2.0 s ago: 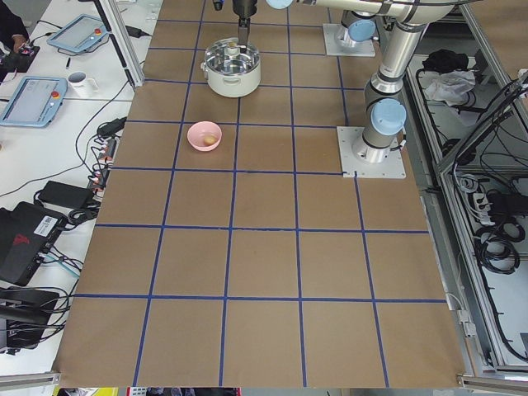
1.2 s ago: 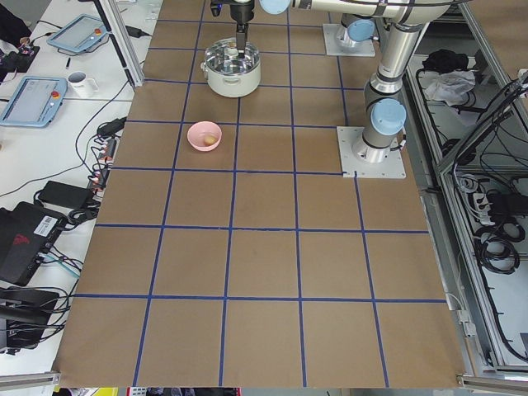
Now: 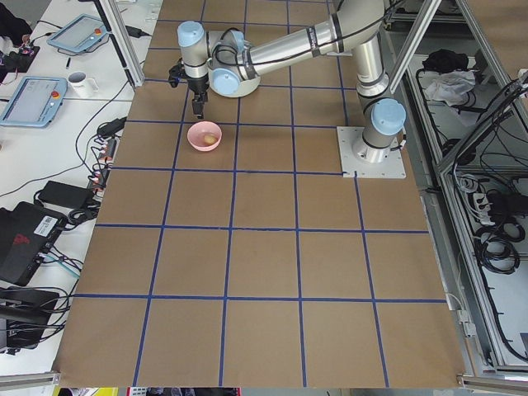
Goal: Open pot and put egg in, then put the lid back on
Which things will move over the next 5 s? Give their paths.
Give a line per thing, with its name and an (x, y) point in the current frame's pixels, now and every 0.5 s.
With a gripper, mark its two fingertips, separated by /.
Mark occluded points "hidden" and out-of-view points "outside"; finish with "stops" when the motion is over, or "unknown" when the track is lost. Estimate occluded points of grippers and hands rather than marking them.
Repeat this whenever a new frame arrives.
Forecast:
brown egg: (210, 139) (210, 139) (210, 139) (210, 139) (210, 139) (211, 138) (210, 135) (209, 120) (211, 107) (214, 95) (218, 83)
robot's left gripper: (201, 118)/(205, 103) (201, 137)/(204, 121) (202, 146)/(205, 129) (204, 145)/(206, 128) (208, 147)/(210, 131) (209, 145)/(210, 136) (207, 141)/(209, 132) (204, 127)/(206, 118) (207, 107)/(209, 97) (208, 102)/(210, 93) (215, 85)/(216, 76)
robot's right gripper: outside (219, 6)/outside (219, 31)/(223, 20) (221, 46)/(225, 35) (223, 52)/(227, 41) (224, 53)/(228, 43) (225, 53)/(228, 43) (226, 54)/(229, 45) (230, 53)/(231, 47) (228, 34)/(229, 28) (227, 1)/outside

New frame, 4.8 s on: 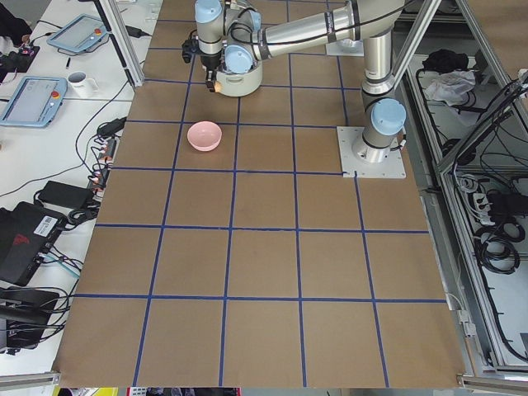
brown egg: (216, 87) (223, 74) (229, 62) (233, 64) (230, 65) (228, 67) (227, 68) hidden hidden hidden hidden
glass pot lid: hidden hidden hidden hidden hidden hidden hidden hidden (226, 39) (227, 43) (230, 51)
robot's left gripper: (212, 92)/(214, 83) (221, 67)/(222, 58) (225, 60)/(226, 52) (228, 67)/(229, 60) (228, 67)/(230, 60) (227, 64)/(229, 50) (239, 49)/(240, 35) (253, 45)/(252, 29) (254, 59)/(255, 43) (251, 62)/(252, 46) (251, 62)/(252, 46)
robot's right gripper: (227, 11)/(227, 5) outside outside outside outside outside outside outside (225, 21)/(228, 16) (224, 43)/(228, 38) (225, 48)/(229, 43)

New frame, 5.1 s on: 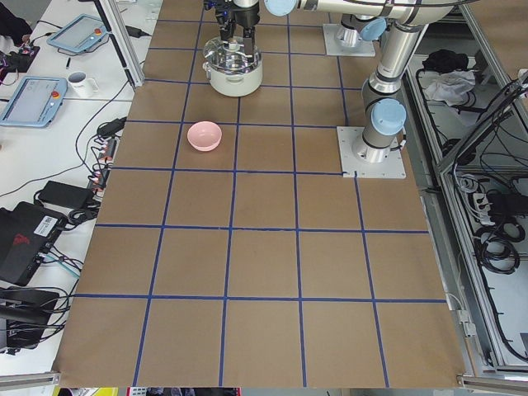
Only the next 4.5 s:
robot's right gripper: (225, 48)/(229, 43) (226, 49)/(230, 43) (227, 50)/(230, 44) (227, 51)/(231, 45) (225, 48)/(231, 38) (223, 13)/(225, 2) outside outside stops

